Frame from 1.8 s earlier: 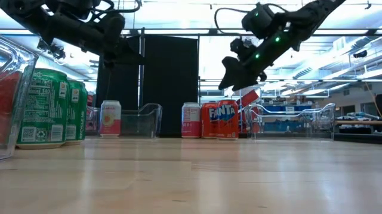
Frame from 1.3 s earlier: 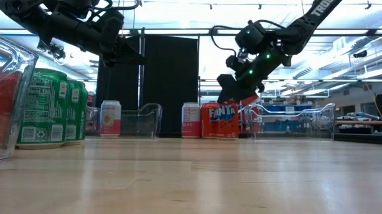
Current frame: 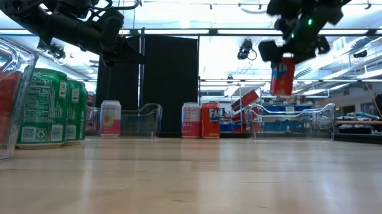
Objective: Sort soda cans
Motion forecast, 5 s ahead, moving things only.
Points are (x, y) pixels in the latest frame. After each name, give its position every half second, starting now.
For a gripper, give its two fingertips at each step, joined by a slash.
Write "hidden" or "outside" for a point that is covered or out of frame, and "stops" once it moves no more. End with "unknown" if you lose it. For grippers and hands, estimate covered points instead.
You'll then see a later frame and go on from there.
orange Fanta can: (282, 77) (263, 94) (275, 106) (288, 115) (288, 118) stops
clear plastic bin: (290, 122) (280, 122) (273, 121) (274, 121) (276, 121) stops
robot's right gripper: (273, 68)/(291, 66) (242, 89)/(258, 90) (270, 94)/(287, 91) (283, 109)/(301, 108) (276, 106)/(299, 103) (265, 92)/(283, 88) (269, 100)/(270, 100) (280, 106)/(280, 106) (283, 106)/(283, 106) (233, 81)/(236, 82) (219, 64)/(231, 72)

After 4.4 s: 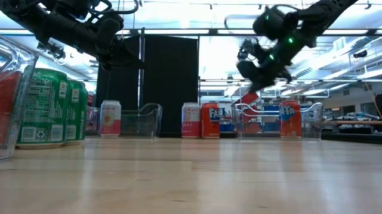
orange Fanta can: (210, 121) (210, 121) (210, 121) (210, 121) (211, 121) (211, 120) (213, 120) (214, 120) (220, 79) (256, 96) (267, 114)
robot's left gripper: (146, 66)/(146, 66) (146, 64)/(146, 64) (148, 59)/(148, 58) (148, 59)/(148, 59) (148, 60)/(148, 60) stops
robot's right gripper: (247, 92)/(249, 92) (220, 65)/(231, 72) (204, 72)/(216, 76) (200, 98)/(211, 98) (202, 107)/(212, 106) (202, 98)/(212, 98) (204, 103)/(216, 103) (206, 107)/(215, 107) (215, 64)/(227, 66) (246, 84)/(260, 83) (257, 103)/(273, 101)

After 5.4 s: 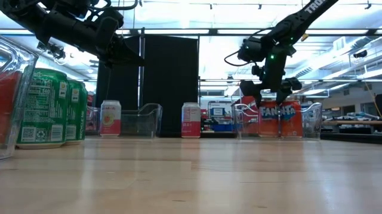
pink and white can: (191, 120) (191, 120) (191, 120) (191, 120) (191, 120) (191, 120) (191, 120) (191, 120) (186, 111) (175, 87) (164, 64)
robot's left gripper: (147, 63)/(147, 63) (146, 65)/(146, 65) (146, 65)/(146, 65) (145, 67)/(145, 67) (145, 67)/(145, 67) (143, 65)/(143, 65) (147, 52)/(147, 52) (155, 48)/(155, 48) (146, 46)/(146, 46) (145, 45)/(145, 45) (144, 25)/(144, 25)
robot's right gripper: (258, 107)/(275, 105) (242, 86)/(261, 86) (223, 95)/(224, 95) (270, 110)/(270, 110) (303, 126)/(303, 126) (297, 111)/(297, 111) (221, 72)/(222, 72) (187, 73)/(194, 75) (181, 99)/(195, 101) (186, 110)/(196, 110) (159, 52)/(170, 57)

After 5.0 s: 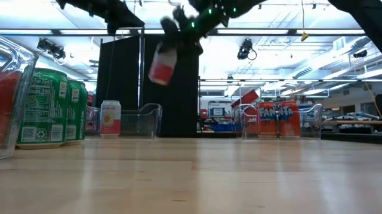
pink and white can: (164, 64) (155, 84) (166, 95) (176, 101) (166, 114) (164, 119) (163, 119) (163, 119) (168, 119) (179, 119) (190, 119)
pink and white can: (110, 119) (110, 119) (122, 118) (142, 118) (143, 118) (142, 118) (142, 118) (142, 118) (147, 118) (158, 118) (169, 118)
clear plastic bin: (121, 121) (121, 121) (134, 121) (158, 121) (159, 121) (158, 121) (158, 121) (158, 121) (164, 121) (178, 121) (190, 121)
robot's left gripper: (144, 25)/(144, 25) (137, 18)/(137, 18) (137, 20)/(137, 20) (137, 22)/(137, 22) (137, 22)/(137, 22) (137, 26)/(137, 26) (137, 28)/(137, 28) (144, 32)/(144, 32) (143, 44)/(143, 44) (143, 41)/(143, 41) (143, 37)/(143, 37)
robot's right gripper: (159, 52)/(170, 57) (150, 70)/(161, 75) (160, 84)/(170, 87) (161, 82)/(173, 84) (161, 107)/(173, 108) (156, 108)/(169, 109) (166, 82)/(178, 85) (184, 105)/(184, 105) (203, 111)/(203, 111) (219, 107)/(219, 107) (166, 86)/(166, 86)

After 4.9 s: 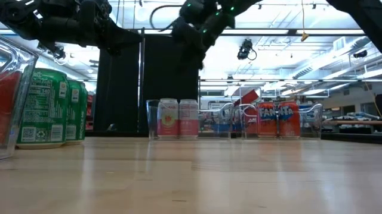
pink and white can: (168, 118) (173, 119) stops
green soda can: (43, 108) (43, 108) (43, 108) (43, 108) (43, 108) (43, 108) (43, 108) (41, 108) (31, 108) stops
robot's left gripper: (143, 37)/(143, 37) (143, 37)/(143, 37) (143, 40)/(143, 40) (138, 45)/(138, 45) (126, 44)/(126, 44) (122, 36)/(122, 36) (112, 35)/(112, 35) (112, 35)/(112, 35) (112, 36)/(112, 36) stops
robot's right gripper: (172, 76)/(172, 76) (155, 103)/(155, 103) (171, 108)/(171, 108) (168, 81)/(168, 81) (123, 47)/(123, 47) (59, 41)/(73, 53) (43, 61)/(78, 77) (36, 69)/(71, 85) (47, 75)/(63, 82) (43, 67)/(58, 76) (38, 34)/(54, 61)

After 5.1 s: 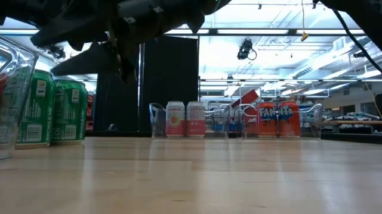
clear plastic bin: (13, 96) (13, 96) (13, 96) (13, 96) (13, 96) (13, 96) (13, 96) (12, 96) (20, 89) (58, 53) (81, 31)
robot's left gripper: (111, 39)/(111, 39) (111, 38)/(111, 38) (110, 29)/(110, 29) (109, 17)/(109, 17) (71, 27)/(71, 27) (33, 49)/(26, 46) (50, 48)/(17, 23) (42, 71)/outside (41, 78)/(36, 76) (122, 10)/(122, 9) outside
robot's right gripper: (39, 39)/(57, 66) (36, 47)/(55, 69) (99, 30)/(101, 34) (166, 80)/(166, 80) (194, 62)/(194, 62) (194, 62)/(194, 62) (194, 63)/(194, 63) (195, 65)/(195, 65) (195, 66)/(195, 66) (196, 67)/(196, 67) (197, 70)/(197, 70)

